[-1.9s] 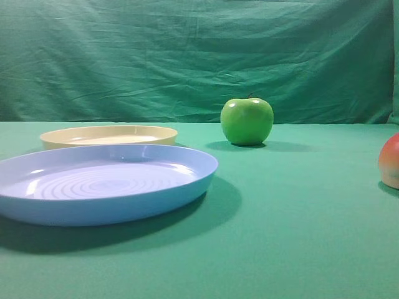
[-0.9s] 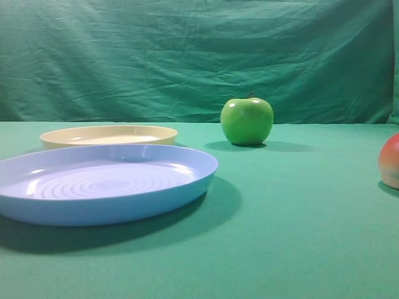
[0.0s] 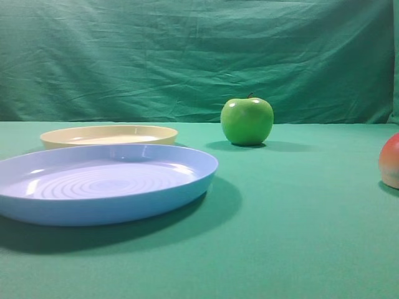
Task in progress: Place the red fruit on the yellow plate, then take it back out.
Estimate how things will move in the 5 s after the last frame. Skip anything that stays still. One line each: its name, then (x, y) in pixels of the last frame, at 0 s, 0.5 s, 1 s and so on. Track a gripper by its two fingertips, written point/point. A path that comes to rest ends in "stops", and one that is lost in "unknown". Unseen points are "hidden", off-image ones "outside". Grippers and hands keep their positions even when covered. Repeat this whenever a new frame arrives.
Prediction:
red fruit: (397, 161) (397, 161) (397, 161) (397, 161) (397, 161) (397, 161) (395, 156) (367, 94) (239, 2) (136, 55) (108, 124)
black robot gripper: outside outside outside outside outside outside (387, 177)/(398, 165) (355, 110)/(380, 102) (224, 6)/(253, 0) (125, 64)/(155, 51) (97, 137)/(128, 124)

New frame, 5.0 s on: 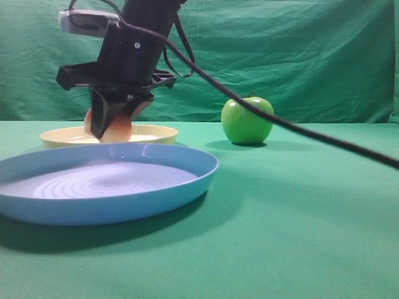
black robot gripper: (98, 138)/(127, 125) (90, 134)/(144, 121) outside outside outside outside outside outside outside outside outside

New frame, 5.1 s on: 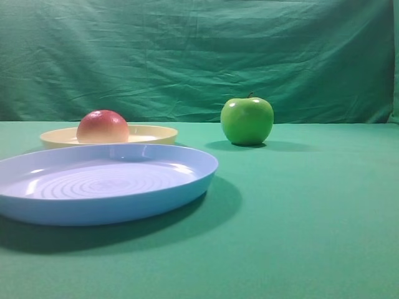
black robot gripper: outside outside outside outside outside outside (142, 38)/(150, 39) (95, 98)/(125, 99) (78, 120)/(132, 119) (91, 134)/(129, 123) outside

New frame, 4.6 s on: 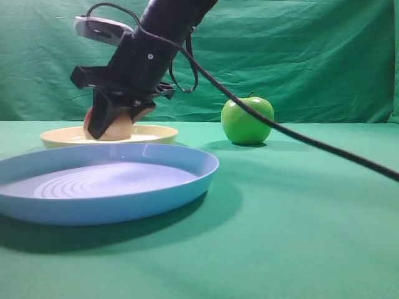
red fruit: (108, 123) hidden hidden hidden (396, 44) (398, 106) (398, 159) stops
black robot gripper: (95, 138)/(128, 125) outside outside outside (397, 28)/(398, 22) outside (394, 173)/(398, 163) outside outside outside outside

